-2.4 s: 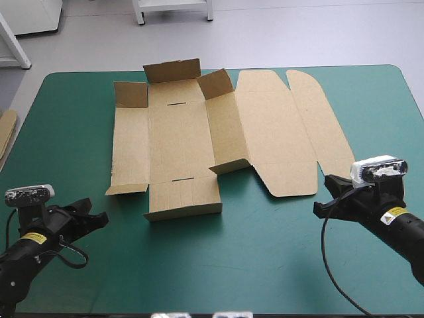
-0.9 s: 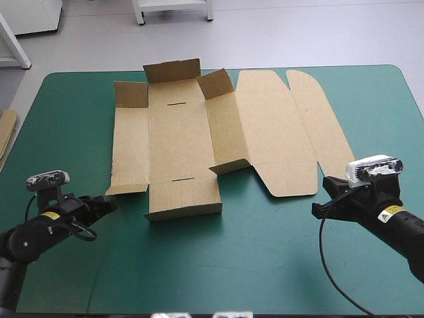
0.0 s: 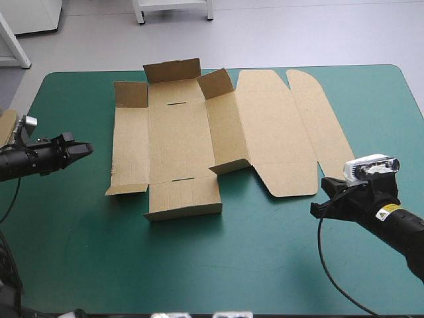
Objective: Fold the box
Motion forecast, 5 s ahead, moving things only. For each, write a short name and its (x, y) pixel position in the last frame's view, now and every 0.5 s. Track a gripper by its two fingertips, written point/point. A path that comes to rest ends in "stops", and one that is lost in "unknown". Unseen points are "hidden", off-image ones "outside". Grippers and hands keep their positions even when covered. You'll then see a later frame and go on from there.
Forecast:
brown cardboard box: (221, 136) (221, 136) (221, 136) (221, 136) (221, 136) (222, 137) (233, 160) (244, 183) (242, 181) (239, 195) (223, 205)
left gripper: (90, 144)/(93, 150) (101, 154)/(93, 165) (118, 172)/(109, 182) (125, 169)/(118, 177) (132, 166)/(128, 172) (139, 164)/(137, 167) (144, 152)/(142, 154) (149, 141)/(146, 142) (158, 124)/(154, 122) (155, 131)/(151, 129) (150, 135)/(148, 132)

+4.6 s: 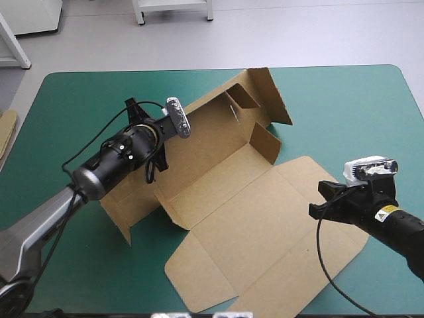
brown cardboard box: (238, 199) (220, 206) (218, 214) (217, 219) (217, 219) (217, 219) (216, 219) stops
left gripper: (154, 134)/(150, 131) (149, 135)/(148, 132) (157, 149)/(156, 145) (164, 158)/(162, 154) stops
right gripper: (312, 210)/(321, 185) (311, 211)/(320, 187) (308, 208)/(313, 186) (298, 184)/(303, 168) (283, 130)/(286, 123) (280, 94)/(281, 89) (283, 110)/(283, 106) (280, 123)/(281, 119) (282, 132)/(283, 127) (283, 147)/(283, 142) (276, 155)/(277, 150)

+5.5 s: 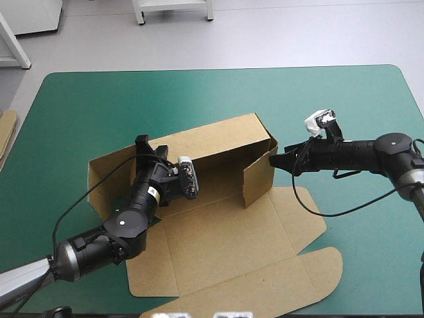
brown cardboard box: (213, 221) (213, 221) (213, 221) (205, 219) (208, 221) (208, 221) (208, 221) (208, 221) (211, 224) (218, 226) (225, 219)
left gripper: (162, 159)/(161, 155) (162, 159)/(161, 155) (162, 159)/(161, 155) (153, 158)/(152, 154) (157, 157)/(156, 153) (157, 157)/(156, 153) (160, 163)/(157, 148) (173, 181)/(162, 151) (176, 187)/(151, 155) (150, 169)/(121, 139) (112, 141)/(107, 136)
right gripper: (270, 162)/(270, 158) (256, 173)/(256, 168) (250, 175)/(250, 171) (237, 166)/(237, 162) (242, 157)/(242, 151) (247, 148)/(250, 143) (249, 146)/(253, 143) (250, 146)/(253, 142) (248, 147)/(252, 144) (254, 147)/(257, 143) (271, 142)/(275, 138)

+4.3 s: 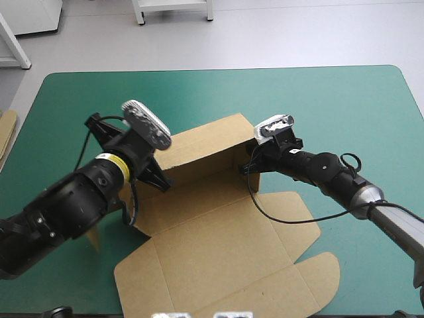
brown cardboard box: (215, 229) (222, 222) (230, 215) (230, 209) (225, 202) (222, 203) (226, 208) (225, 205) (222, 201) stops
left gripper: (166, 182)/(127, 140) (128, 153)/(113, 138) (96, 128)/(100, 134) (80, 127)/(83, 133) (77, 127)/(79, 138) (81, 127)/(83, 142) stops
right gripper: (246, 150)/(250, 146) (264, 144)/(267, 140) (280, 138)/(284, 134) (282, 130)/(286, 127) (279, 123)/(283, 120) (274, 126)/(279, 123) (268, 126)/(272, 124) (265, 119)/(273, 118) (267, 123)/(279, 121) (265, 132)/(279, 130) (259, 136)/(275, 133)

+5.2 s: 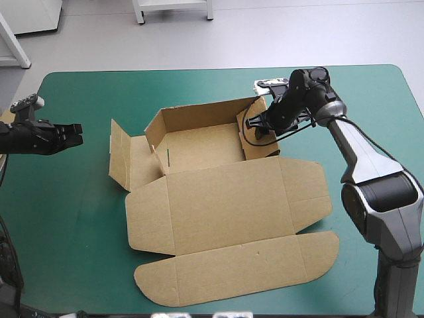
brown cardboard box: (222, 201) (224, 203) (228, 206) (241, 201) (246, 163) (228, 154) (232, 165) (237, 171) (240, 174) (243, 176) (246, 178)
left gripper: (81, 127)/(83, 141) (81, 127)/(83, 141) (81, 128)/(83, 142) (81, 127)/(83, 141) (84, 130)/(84, 144) (97, 128)/(95, 140) (131, 120)/(129, 129) (146, 112)/(145, 120) (147, 107)/(147, 115) (160, 107)/(156, 116) (175, 108)/(166, 119)
right gripper: (257, 137)/(274, 134) (259, 139)/(273, 136) (263, 139)/(272, 136) (276, 132)/(282, 130) (300, 103)/(304, 100) (290, 93)/(294, 89) (282, 98)/(287, 94) (280, 105)/(285, 102) (280, 109)/(285, 106) (281, 111)/(286, 108) (283, 113)/(288, 109)

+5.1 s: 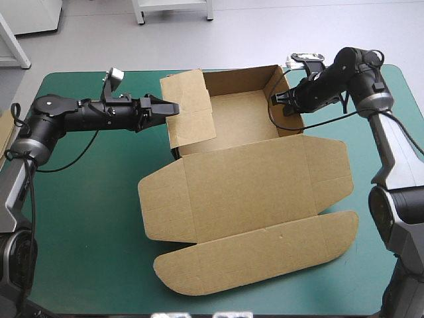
brown cardboard box: (246, 178) (239, 180) (228, 185) (223, 181) (221, 176) (222, 177) (221, 181) (222, 184) (224, 193) stops
left gripper: (179, 109)/(168, 119) (182, 117)/(167, 122) (171, 127)/(153, 129) (161, 130)/(146, 131) (156, 128)/(145, 129) (153, 129)/(146, 130) (156, 129)/(150, 129) (162, 130)/(156, 130) (168, 138)/(161, 138) (171, 141)/(163, 141) (174, 139)/(162, 138)
right gripper: (284, 113)/(288, 110) (274, 115)/(279, 113) (263, 118)/(268, 115) (260, 115)/(265, 112) (261, 111)/(266, 109) (263, 113)/(269, 111) (266, 120)/(272, 117) (269, 126)/(274, 124) (270, 136)/(275, 134) (270, 140)/(276, 138) (270, 139)/(277, 137)

